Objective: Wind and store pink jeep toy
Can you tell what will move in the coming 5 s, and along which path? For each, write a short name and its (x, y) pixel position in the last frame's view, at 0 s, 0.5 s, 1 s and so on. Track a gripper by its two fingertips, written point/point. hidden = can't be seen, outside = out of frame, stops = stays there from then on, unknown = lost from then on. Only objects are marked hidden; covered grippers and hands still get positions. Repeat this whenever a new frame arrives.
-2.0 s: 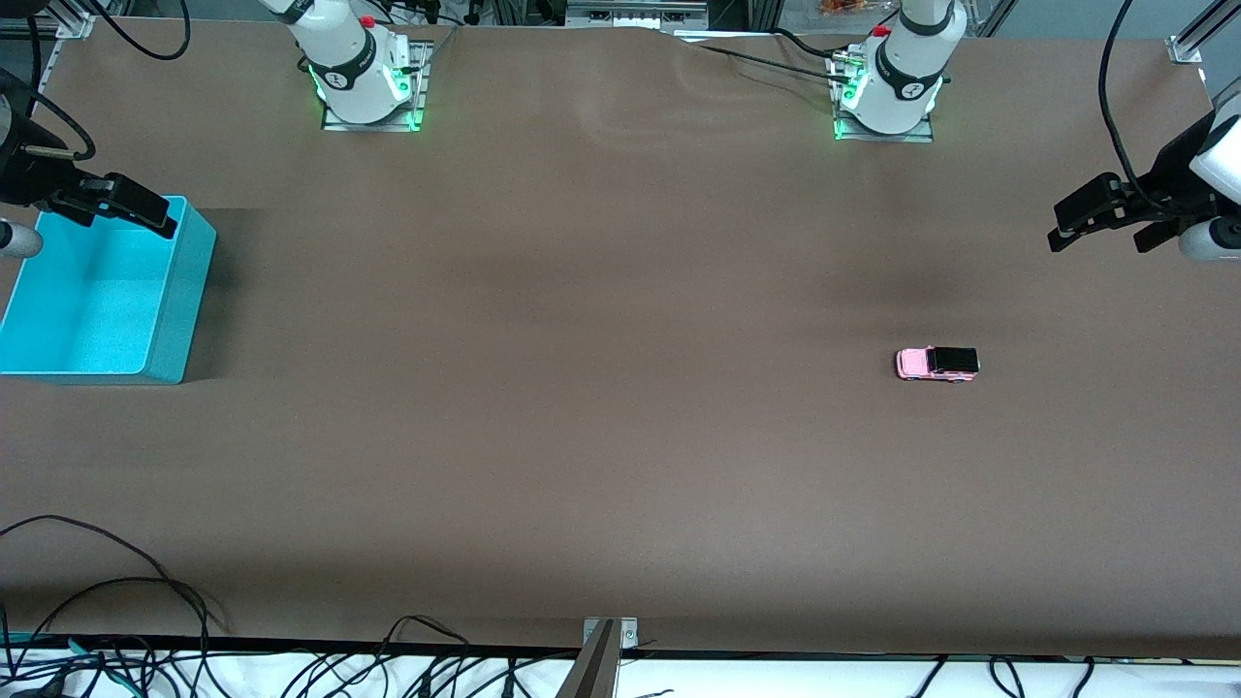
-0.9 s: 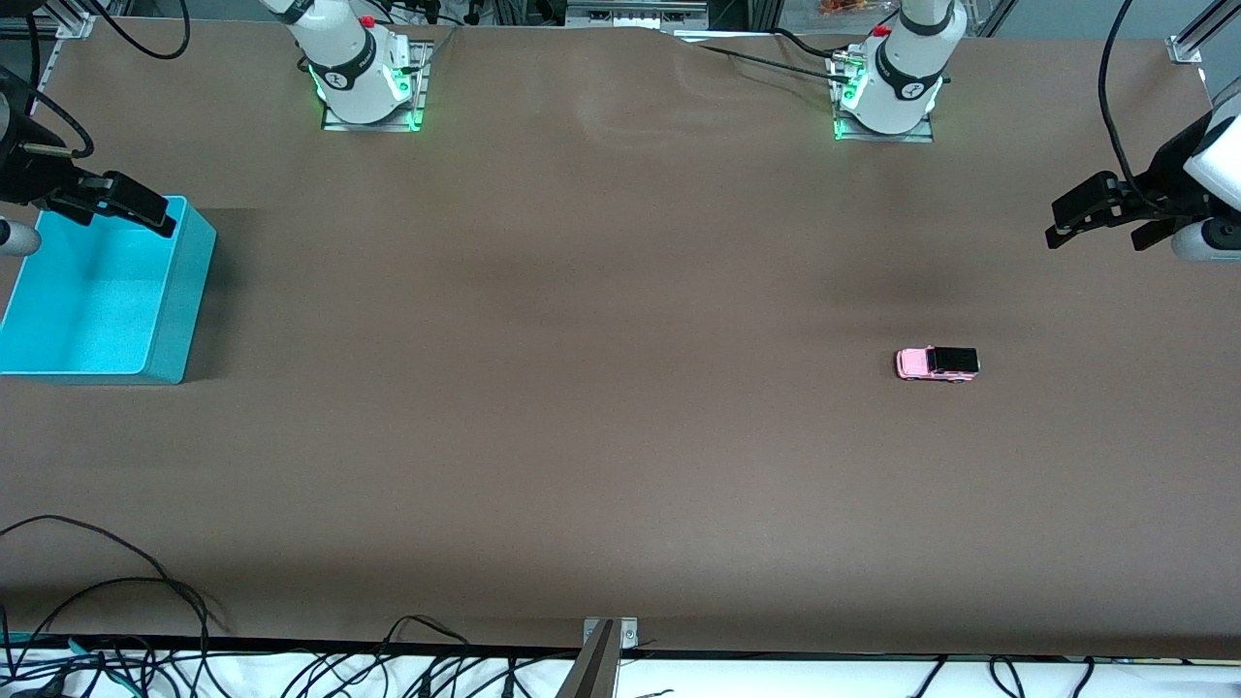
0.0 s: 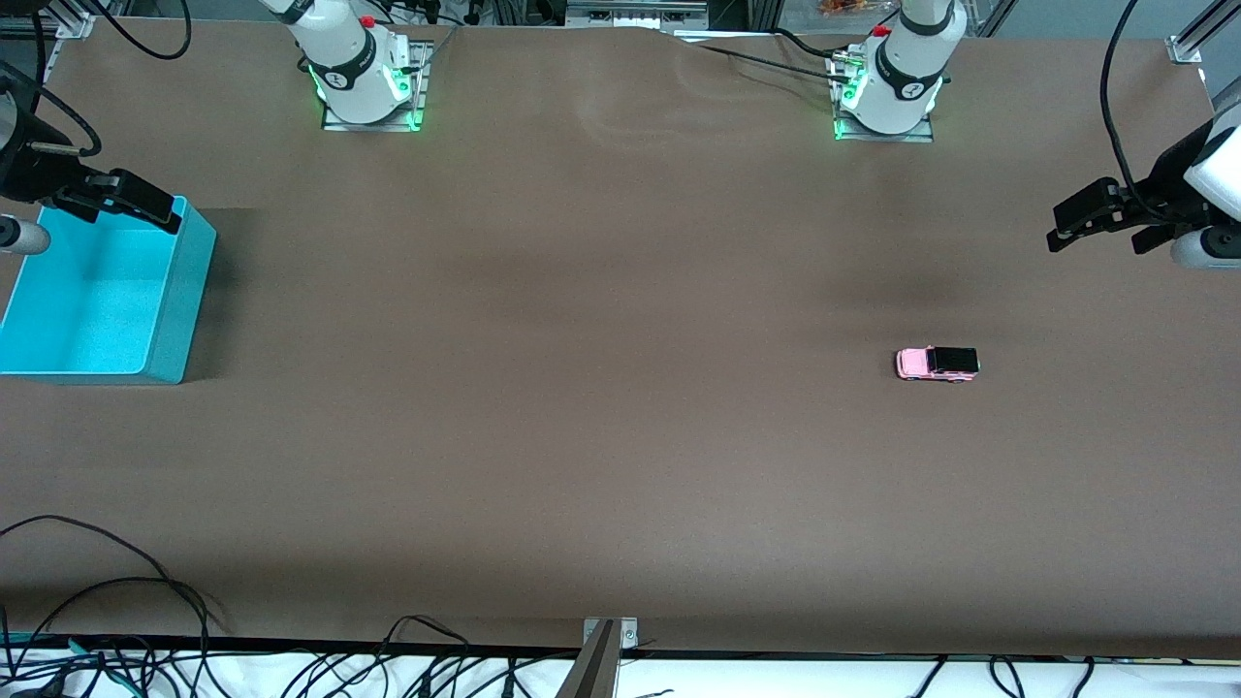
robot's left gripper: (1054, 243)/(1132, 245) (1061, 240)/(1140, 240) (1063, 240)/(1142, 240) (1063, 240)/(1143, 240) (1064, 241)/(1143, 240) (1062, 242)/(1140, 242) (1059, 244)/(1136, 244) (1057, 250)/(1134, 249) (1048, 279)/(1120, 270) (1038, 308)/(1098, 290) (992, 326)/(1041, 298)

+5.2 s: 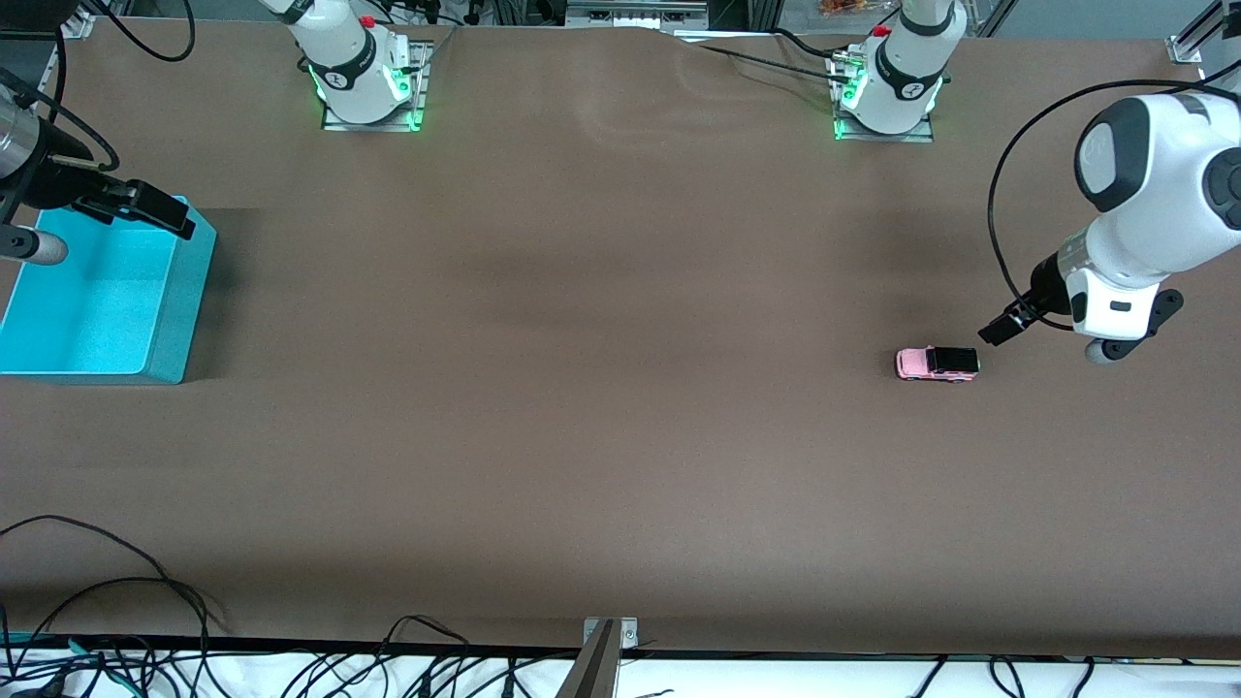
pink toy jeep: (937, 363) (937, 363) (937, 363) (937, 363) (937, 363) (938, 363) (940, 364) (950, 367) (973, 370) (999, 372) (1029, 373)
robot's left gripper: (985, 335)/(1026, 300) (966, 354)/(989, 308) (953, 373)/(961, 323) (950, 388)/(948, 338) (943, 383)/(941, 338) (945, 375)/(943, 349) (945, 375)/(942, 350) (953, 377)/(949, 351) (981, 382)/(977, 357) (1006, 383)/(1002, 358) (1039, 385)/(1035, 360)

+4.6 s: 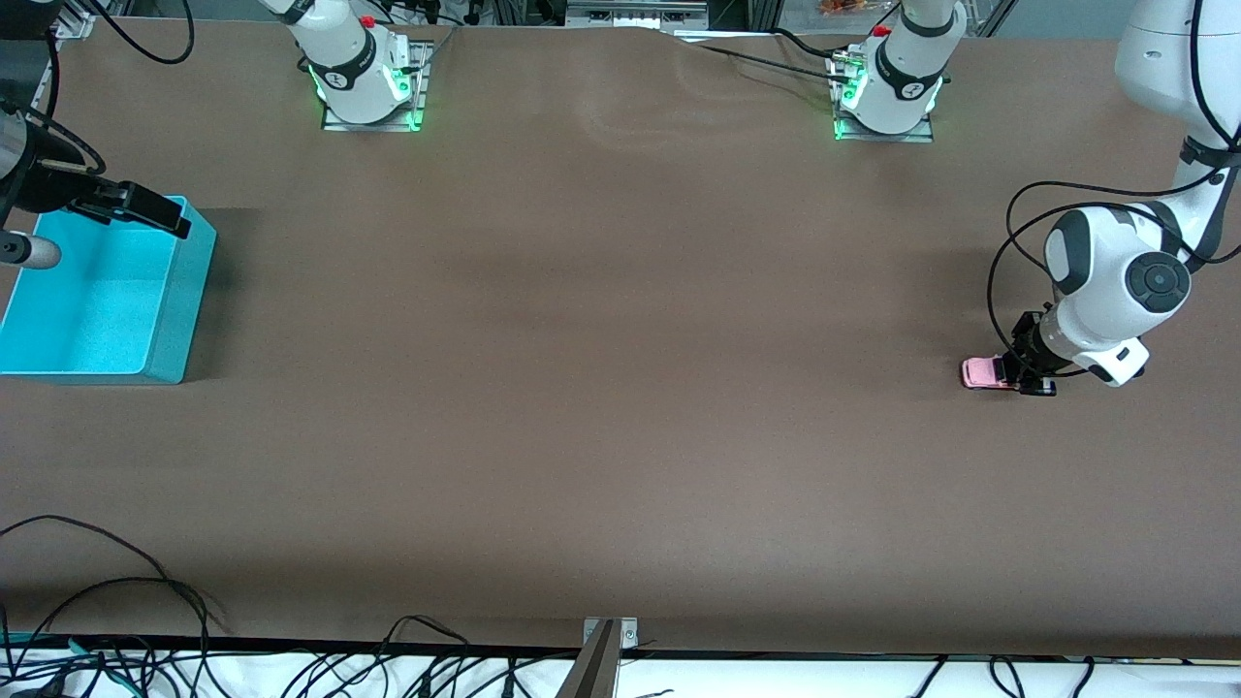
pink toy jeep: (1004, 372) (1035, 373) (1063, 374) (1076, 374) (1068, 374) (1006, 372) (889, 367) (720, 359) (519, 344) (321, 326) (237, 317)
robot's left gripper: (1012, 384)/(1009, 359) (1051, 386)/(1046, 361) (1073, 386)/(1067, 362) (1084, 386)/(1079, 361) (1095, 392)/(1088, 358) (1128, 397)/(1119, 344) (1116, 381)/(1131, 327) (1121, 331)/(1175, 292) (1122, 281)/(1188, 252) (1125, 259)/(1203, 249) (1077, 261)/(1156, 259)
robot's right gripper: (114, 218)/(184, 230) (116, 215)/(186, 227) (112, 226)/(181, 238) (113, 236)/(182, 248) (113, 236)/(182, 248) (115, 233)/(184, 245) (131, 221)/(202, 230) (136, 218)/(207, 226) (127, 218)/(198, 228) (75, 225)/(143, 244) (74, 233)/(140, 253)

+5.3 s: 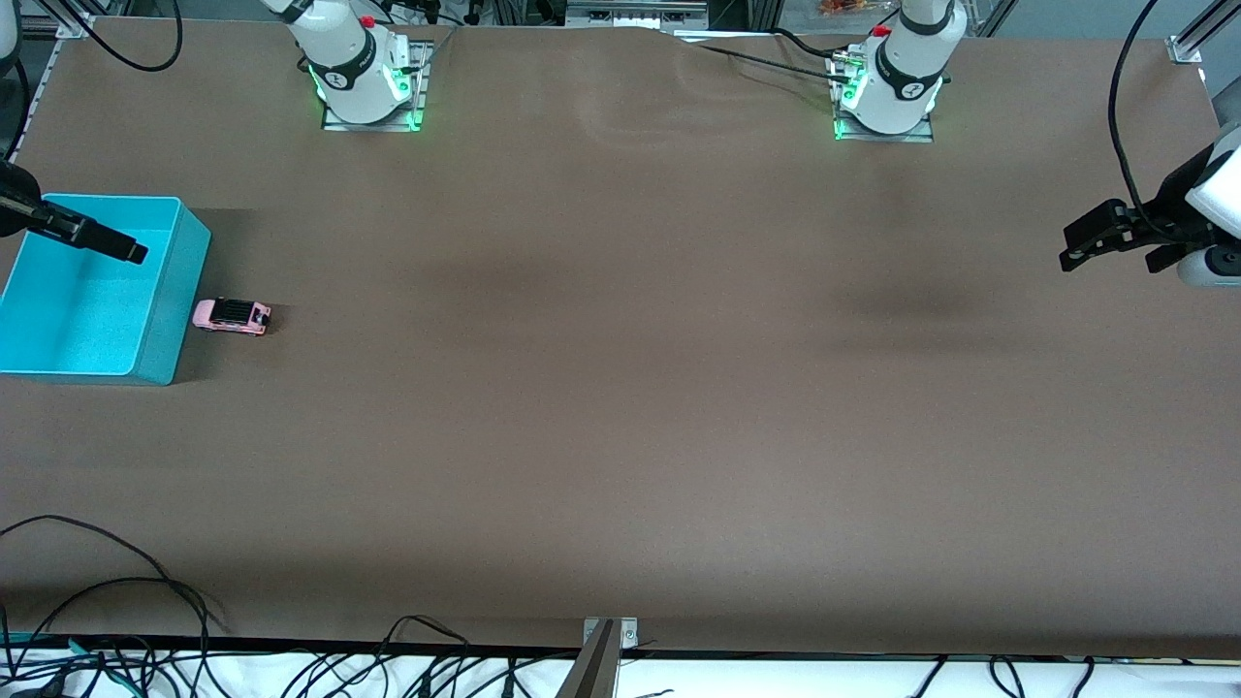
pink toy jeep: (231, 316) (231, 316) (231, 316) (231, 316) (231, 316) (231, 316) (230, 315) (226, 312) (209, 314) (171, 308) (136, 304)
robot's left gripper: (1066, 262)/(1146, 264) (1089, 260)/(1171, 268) stops
robot's right gripper: (76, 231)/(141, 255) (104, 230)/(158, 265) (161, 247)/(186, 296) (193, 257)/(198, 308) (219, 276)/(212, 326) (231, 285)/(224, 332) (238, 287)/(231, 330) (235, 300)/(232, 324) (219, 302)/(214, 328) (184, 295)/(180, 323) (153, 290)/(148, 320)

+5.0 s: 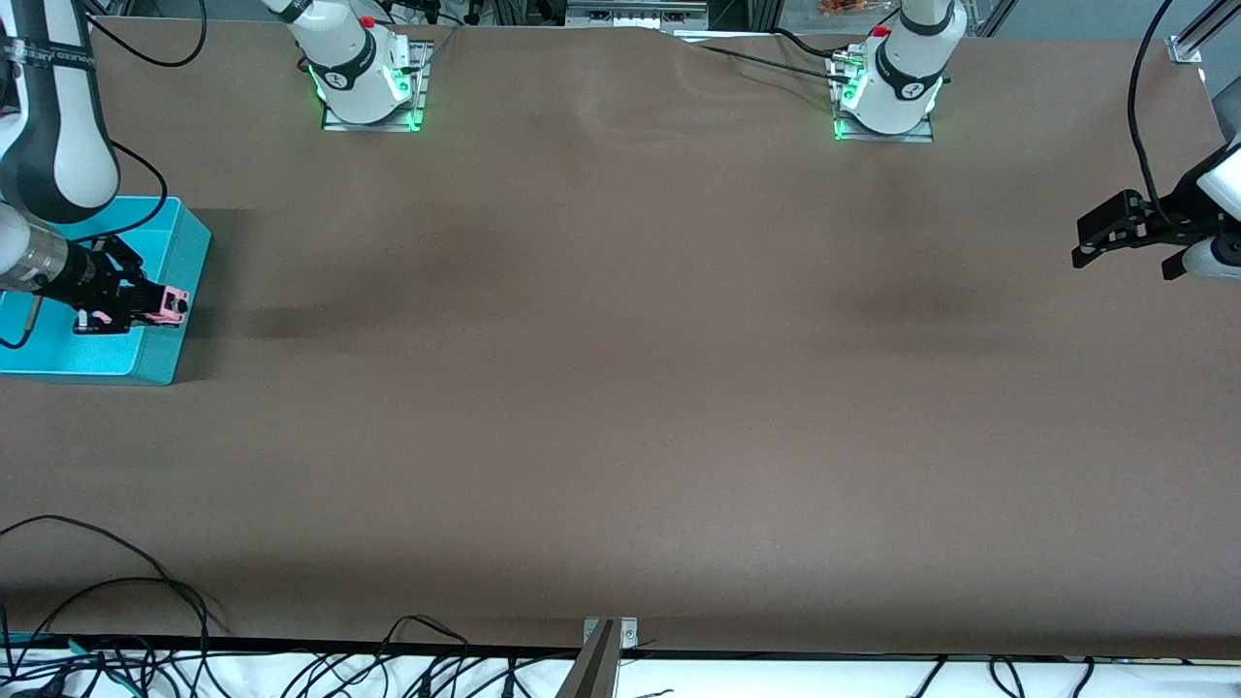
pink toy jeep: (136, 304) (99, 289) (70, 260) (85, 262) (105, 260) stops
robot's right gripper: (153, 290)/(148, 320) (115, 274)/(110, 304) (76, 239)/(73, 268) (99, 247)/(94, 274) (114, 246)/(109, 271) (114, 242)/(107, 280) (88, 231)/(83, 280) (49, 219)/(57, 275) (51, 209)/(87, 258) (94, 217)/(154, 250) (99, 183)/(170, 203)

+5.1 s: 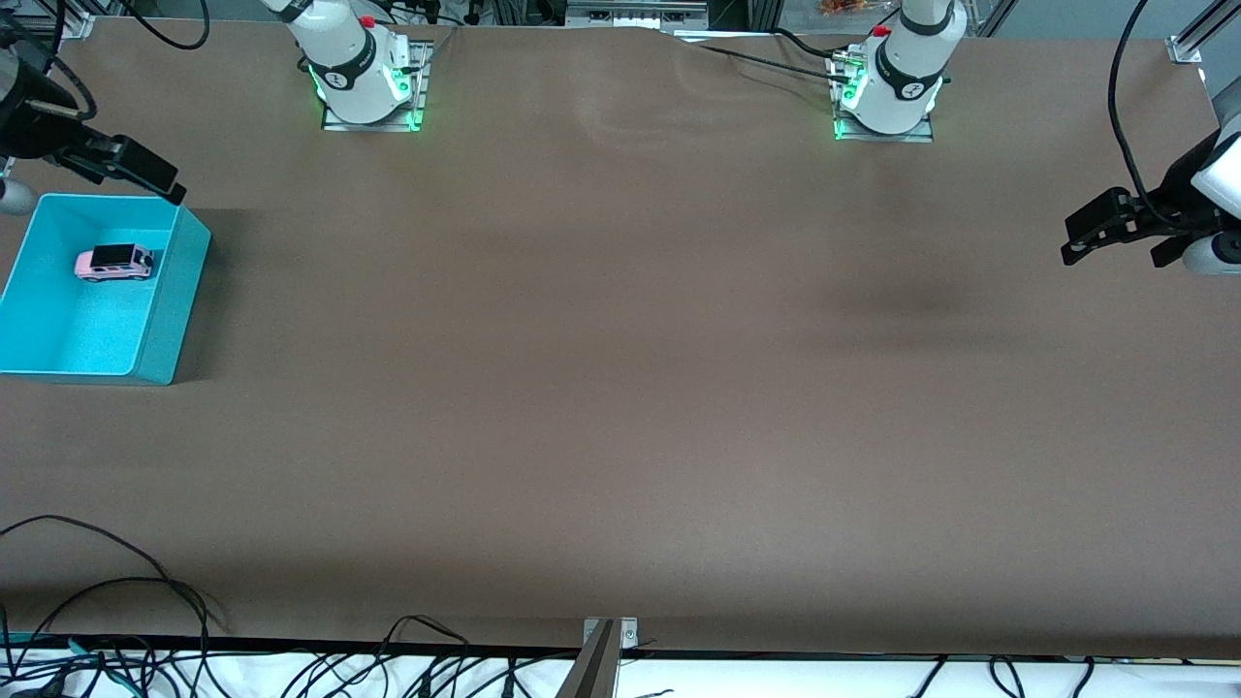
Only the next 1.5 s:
robot's right gripper: (106, 178)/(178, 197) (145, 182)/(222, 193) (120, 185)/(198, 196) (106, 188)/(187, 196)

